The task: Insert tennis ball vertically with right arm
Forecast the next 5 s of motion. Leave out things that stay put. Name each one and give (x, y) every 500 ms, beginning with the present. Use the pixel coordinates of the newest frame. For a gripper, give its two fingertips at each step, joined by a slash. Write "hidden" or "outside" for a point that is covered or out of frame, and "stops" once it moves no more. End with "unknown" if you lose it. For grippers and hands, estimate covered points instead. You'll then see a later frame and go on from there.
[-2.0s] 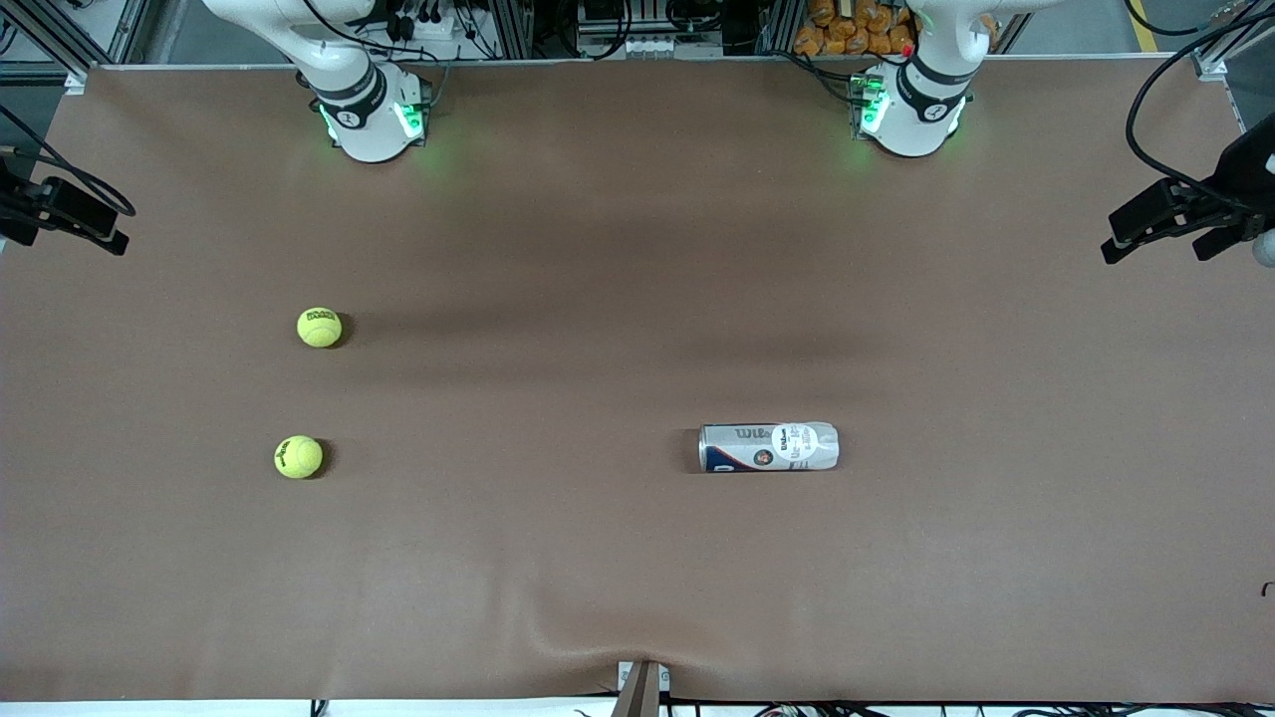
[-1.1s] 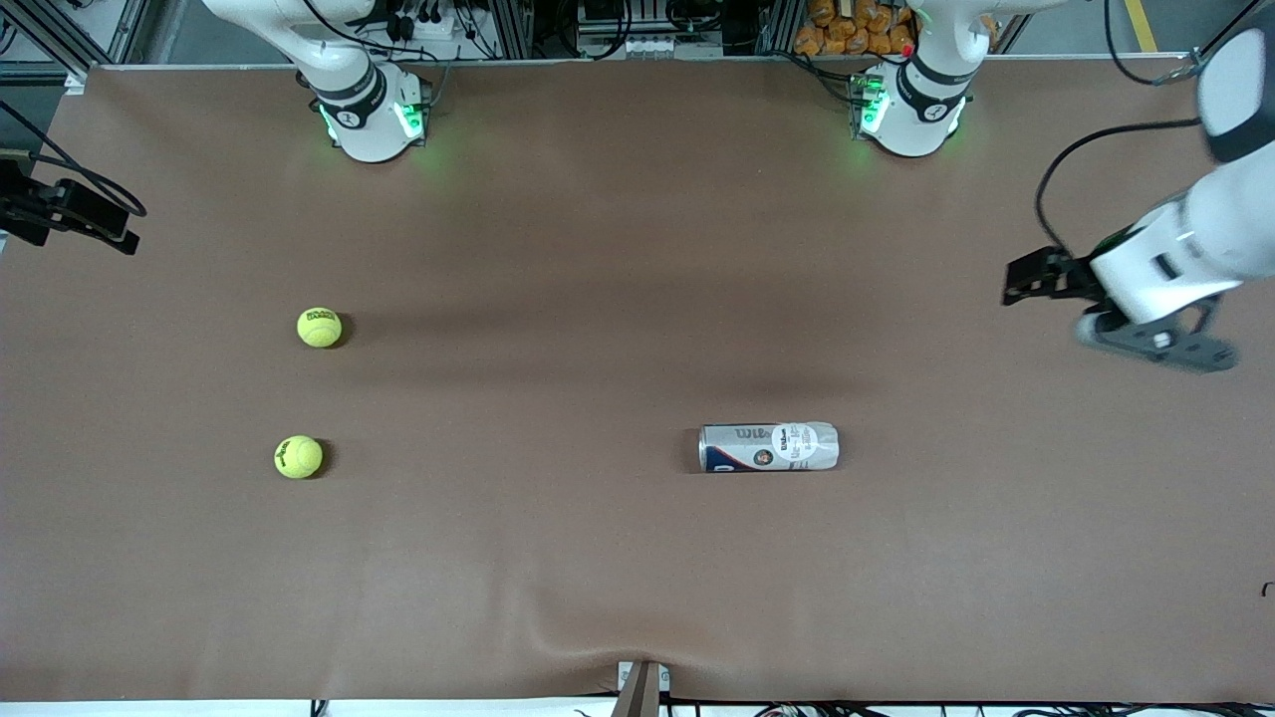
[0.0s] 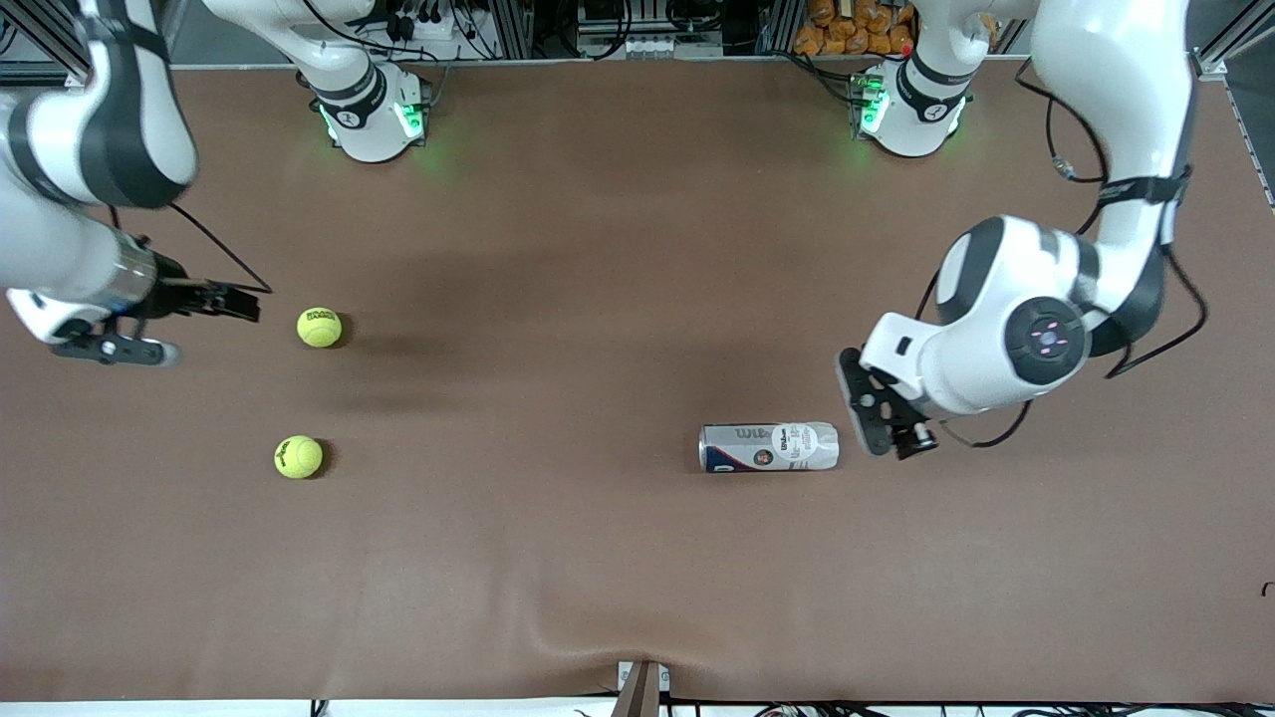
white and blue tennis ball can: (769, 446) (769, 446) (769, 446) (769, 446) (769, 446) (766, 448) (762, 451) (758, 453) (736, 449) (708, 442) (660, 418)
robot's left gripper: (863, 376)/(885, 438) (816, 389)/(825, 449) (787, 395)/(791, 451) (772, 409)/(772, 463) (766, 419)/(764, 472) (772, 425)/(768, 477) (774, 433)/(770, 477) (765, 441)/(764, 482) (725, 431)/(725, 475) (711, 432)/(708, 480) (666, 425)/(666, 475)
robot's right gripper: (188, 308)/(252, 314) (217, 361)/(274, 368) (227, 412)/(284, 418) (224, 422)/(281, 428) (231, 425)/(286, 432) (237, 426)/(292, 433) (258, 448)/(311, 454) (262, 456)/(315, 461) (268, 457)/(321, 456) stops

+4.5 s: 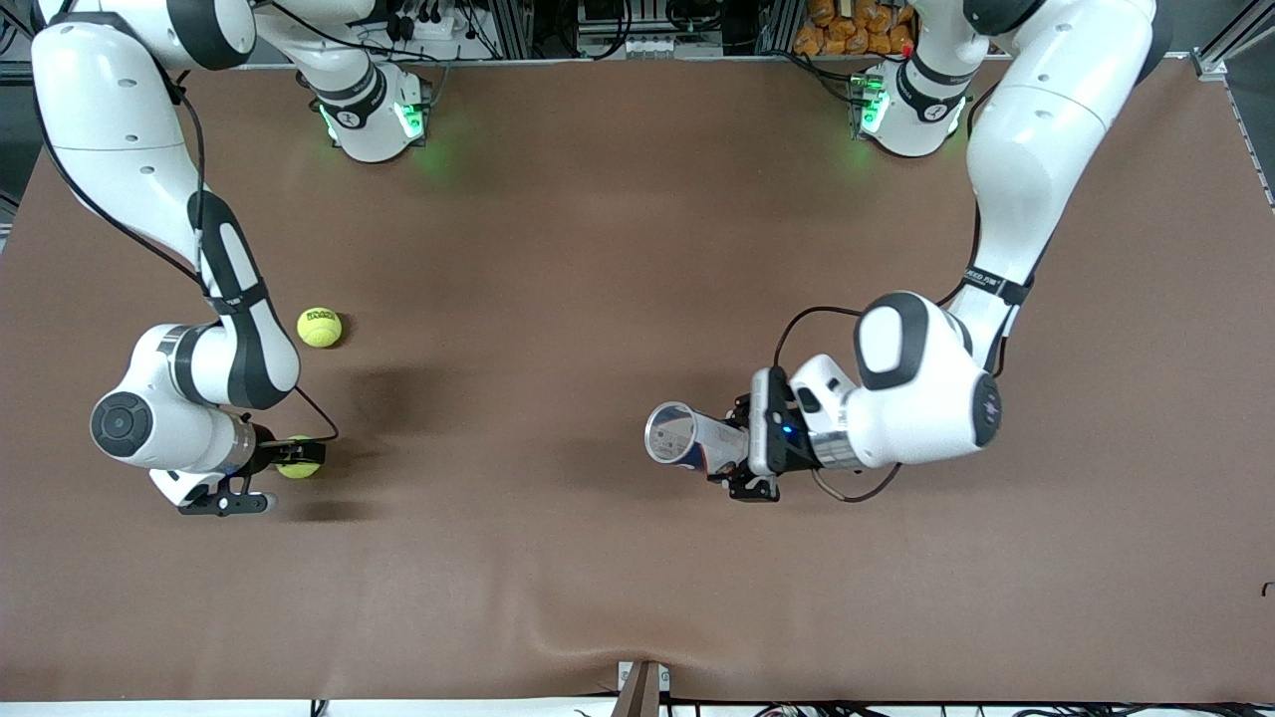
yellow tennis ball: (299, 456) (292, 455) (285, 453) (284, 443) (380, 389) (488, 354) (553, 346) (563, 351) stops
white and blue tennis ball can: (707, 442) (659, 417) (611, 392) (577, 373) (565, 366) stops
robot's left gripper: (710, 432)/(708, 481) (665, 425)/(665, 475) (594, 393)/(594, 440) (563, 364)/(564, 409) (553, 356)/(555, 399) stops
robot's right gripper: (264, 460)/(316, 458) (274, 461)/(314, 460) (276, 458)/(313, 456) (265, 448)/(306, 445) (359, 388)/(403, 394) (488, 335)/(529, 351) (541, 329)/(579, 347) (545, 332)/(584, 352) (519, 338)/(571, 367) (377, 354)/(433, 382) (282, 354)/(336, 370)

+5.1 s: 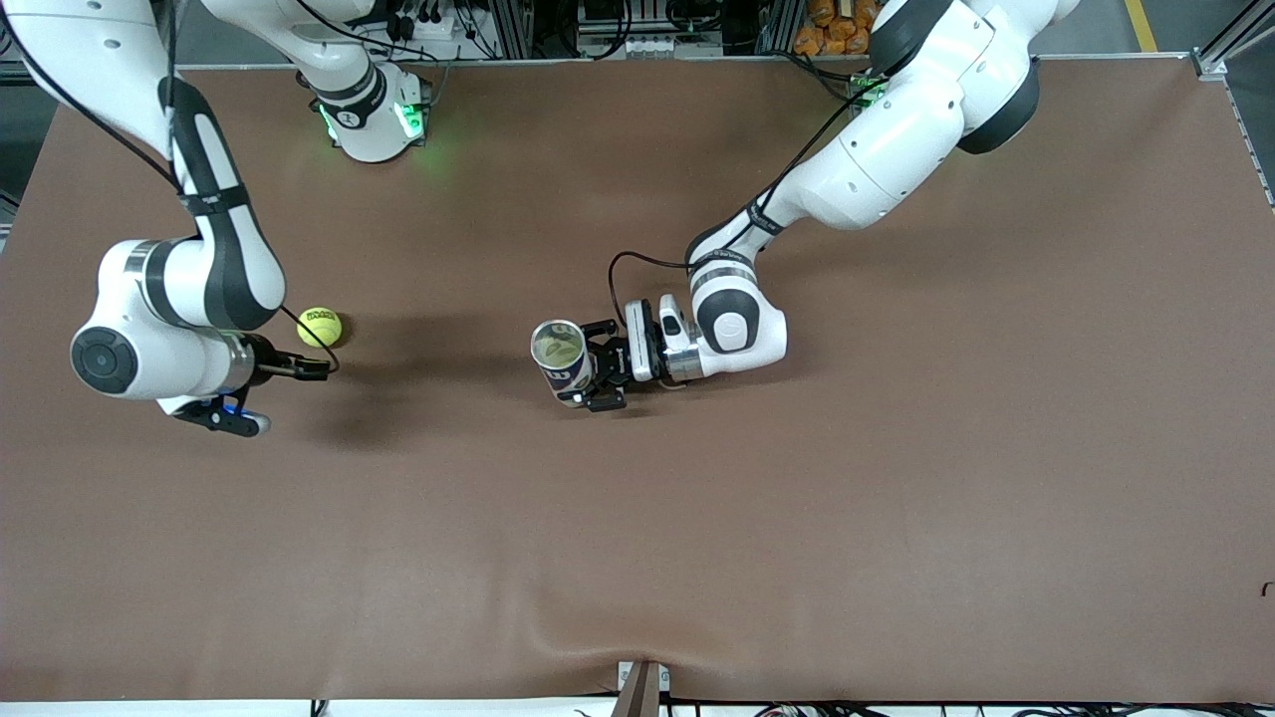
yellow tennis ball: (319, 327) (320, 327) (320, 329) (316, 339) (312, 350) (330, 358) (445, 358) (526, 346) (558, 345) stops
robot's right gripper: (271, 353)/(323, 366) (291, 324)/(340, 334) (292, 319)/(341, 329) (287, 316)/(334, 326) (297, 320)/(330, 327) (301, 362)/(336, 369) (425, 358)/(460, 375) (525, 329)/(560, 351) (547, 334)/(581, 355) (538, 331)/(586, 360) (530, 335)/(578, 365)

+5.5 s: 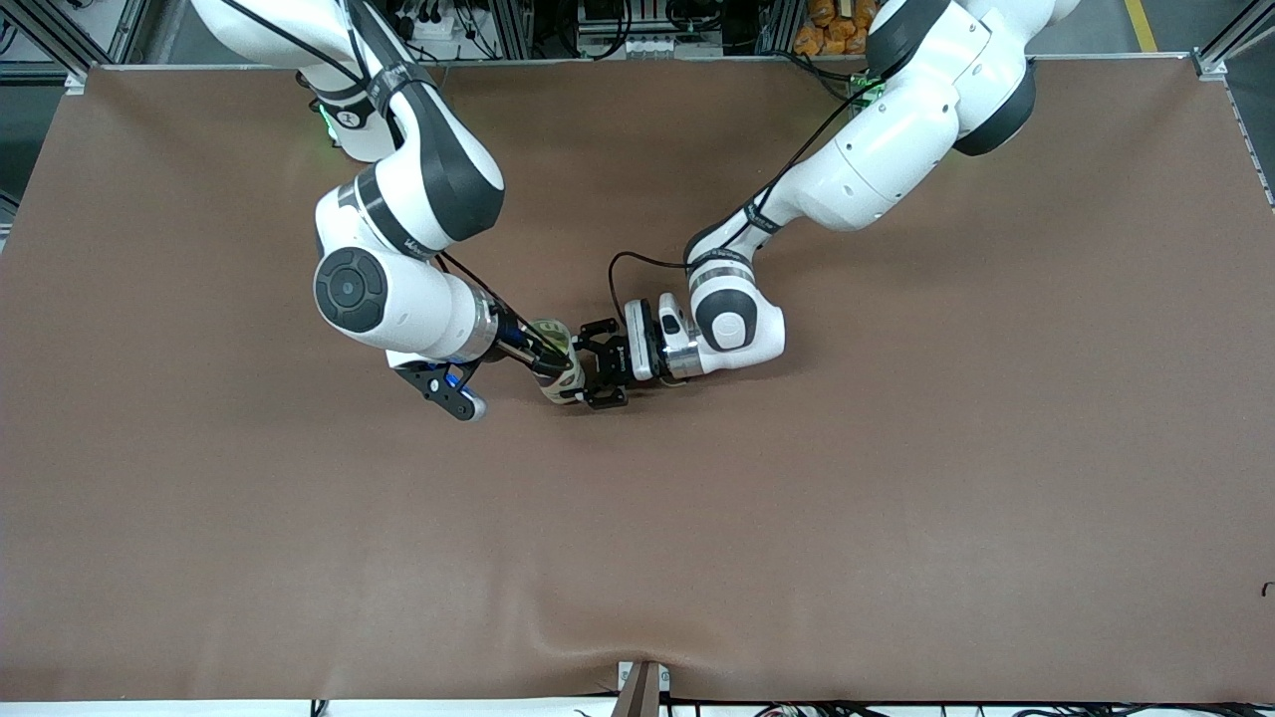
robot's left gripper: (554, 355)/(558, 396) (559, 352)/(565, 403) (575, 355)/(581, 405) (591, 355)/(598, 406) (643, 367)/(647, 420) (696, 376)/(697, 429) (769, 380)/(767, 435) (837, 368)/(839, 426) (886, 346)/(912, 399) (914, 339)/(966, 374) (917, 341)/(981, 354)
robot's right gripper: (510, 329)/(559, 360) (439, 352)/(492, 378) (298, 359)/(358, 367) (195, 304)/(264, 298) (57, 243)/(138, 240) (60, 226)/(145, 230) (51, 235)/(137, 239) (54, 239)/(138, 244) (54, 243)/(139, 247) stops

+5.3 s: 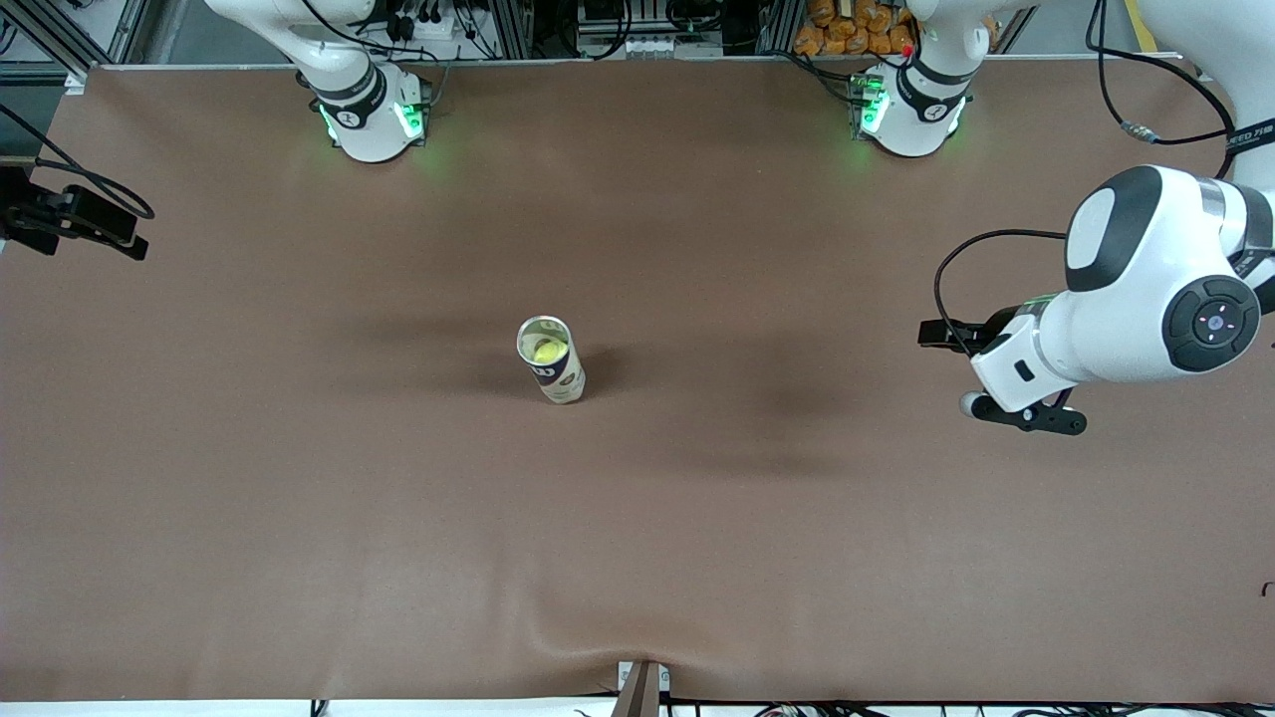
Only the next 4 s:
robot's left gripper: (924, 342)/(989, 353) (954, 355)/(1021, 362) (1031, 350)/(1108, 349) (1114, 262)/(1203, 254) (1142, 214)/(1232, 204) (1143, 243)/(1229, 235) (1150, 245)/(1235, 235) (1141, 247)/(1227, 242) (1142, 247)/(1228, 243)

